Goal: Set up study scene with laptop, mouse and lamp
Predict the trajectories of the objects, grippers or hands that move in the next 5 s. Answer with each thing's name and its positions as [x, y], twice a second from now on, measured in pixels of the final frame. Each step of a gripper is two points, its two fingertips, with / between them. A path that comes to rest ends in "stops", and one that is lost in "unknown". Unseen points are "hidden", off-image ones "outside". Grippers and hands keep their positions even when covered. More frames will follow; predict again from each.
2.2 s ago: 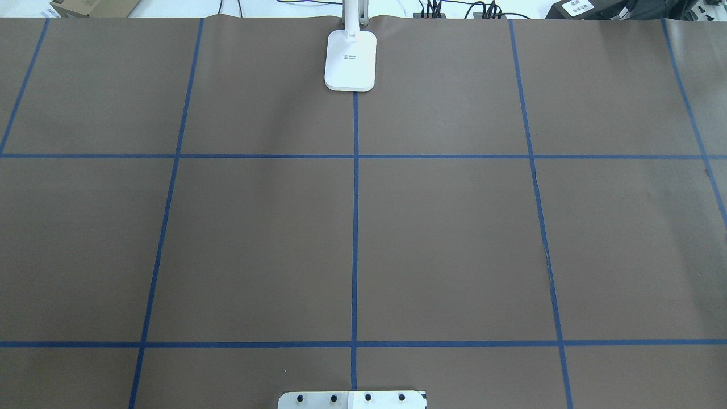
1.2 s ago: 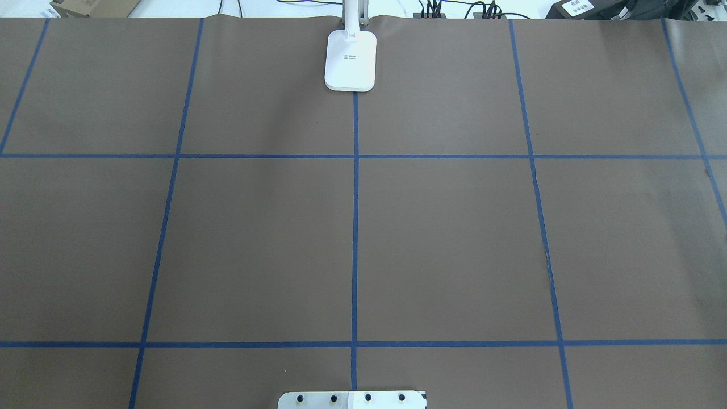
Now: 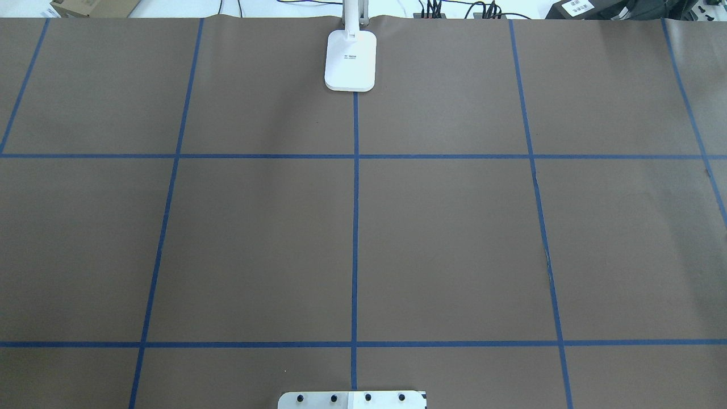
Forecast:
grey open laptop: hidden hidden hidden hidden hidden hidden [14, 105] [91, 93] [163, 90] [222, 111] [253, 119]
robot's left gripper: outside outside outside outside outside outside outside outside [74, 16]/[74, 12] [156, 45]/[157, 41] [209, 59]/[209, 55]

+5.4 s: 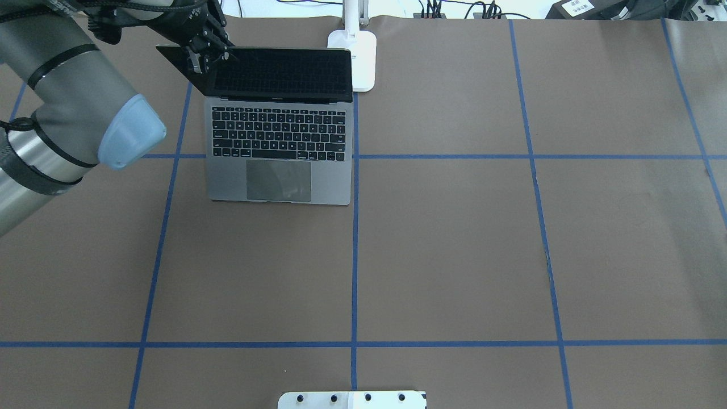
grey open laptop: [274, 124] [290, 119] [298, 118] stops
robot's left gripper: [235, 56]/[235, 53] [259, 56]/[259, 53] [270, 60]/[270, 57] [273, 68]/[273, 65] [271, 78]/[271, 59] [263, 84]/[266, 36] [191, 104]/[207, 53] [71, 144]/[104, 103] outside outside outside

